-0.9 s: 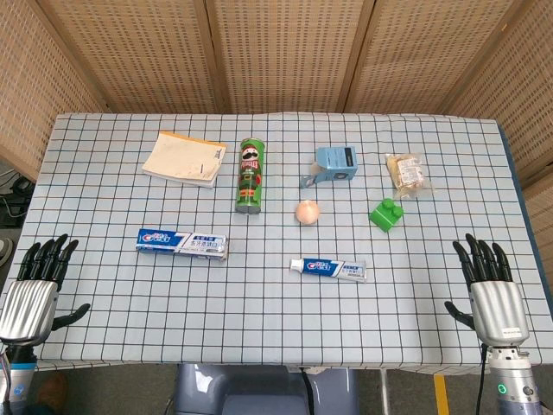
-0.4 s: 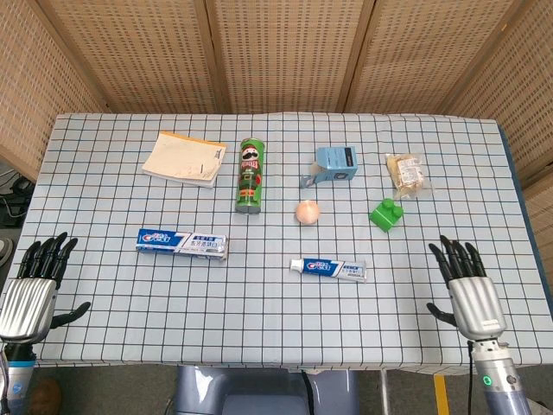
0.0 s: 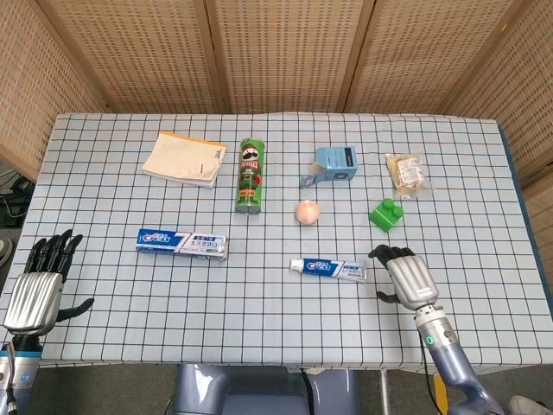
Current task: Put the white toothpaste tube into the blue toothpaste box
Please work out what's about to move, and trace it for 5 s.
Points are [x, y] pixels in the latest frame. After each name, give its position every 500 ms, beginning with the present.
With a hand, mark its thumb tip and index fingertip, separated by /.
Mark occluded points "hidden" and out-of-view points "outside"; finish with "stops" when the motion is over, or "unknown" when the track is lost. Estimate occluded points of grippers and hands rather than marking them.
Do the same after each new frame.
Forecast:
white and blue toothpaste tube: [328, 269] [328, 269] [328, 269] [327, 271] [333, 264] [342, 262] [347, 259] [351, 247] [348, 219] [330, 218] [326, 224]
blue toothpaste box: [182, 244] [182, 244] [182, 244] [182, 244] [182, 244] [182, 244] [187, 242] [194, 238] [216, 232] [240, 234] [246, 233]
left robot hand: [92, 300]/[82, 235] [95, 299]/[86, 234] [95, 297]/[85, 233] [98, 299]/[89, 234] [126, 275]/[135, 217] [164, 262]/[181, 218] [177, 257]/[184, 224] [192, 251]/[190, 224] [218, 247]/[211, 218] [241, 248]/[236, 219] [249, 248]/[244, 218]
right robot hand: [378, 293]/[370, 255] [342, 287]/[334, 253] [336, 281]/[332, 258] [334, 280]/[331, 262] [342, 274]/[341, 258] [353, 273]/[353, 257] [358, 270]/[357, 253] [364, 259]/[362, 241] [365, 233]/[362, 213] [347, 230]/[343, 210] [342, 235]/[338, 215]

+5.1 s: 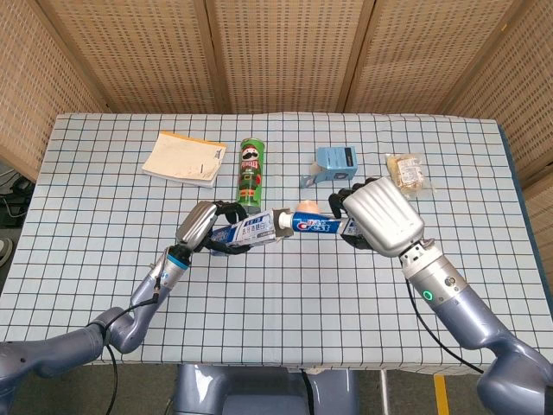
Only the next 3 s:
white and blue toothpaste tube: [327, 225] [310, 235] [287, 243] hidden hidden hidden hidden
blue toothpaste box: [246, 233] [250, 238] [265, 242] [275, 234] [260, 238] [224, 249] [210, 255]
left robot hand: [250, 247]/[245, 217] [258, 252]/[253, 222] [271, 257]/[265, 227] [277, 252]/[266, 222] [262, 254]/[254, 226] [222, 261]/[221, 235] [204, 265]/[206, 240]
right robot hand: [342, 236]/[338, 216] [328, 245]/[319, 224] [310, 244]/[289, 215] [322, 225]/[286, 181] [378, 210]/[345, 151] [419, 228]/[399, 168] [420, 249]/[404, 192]

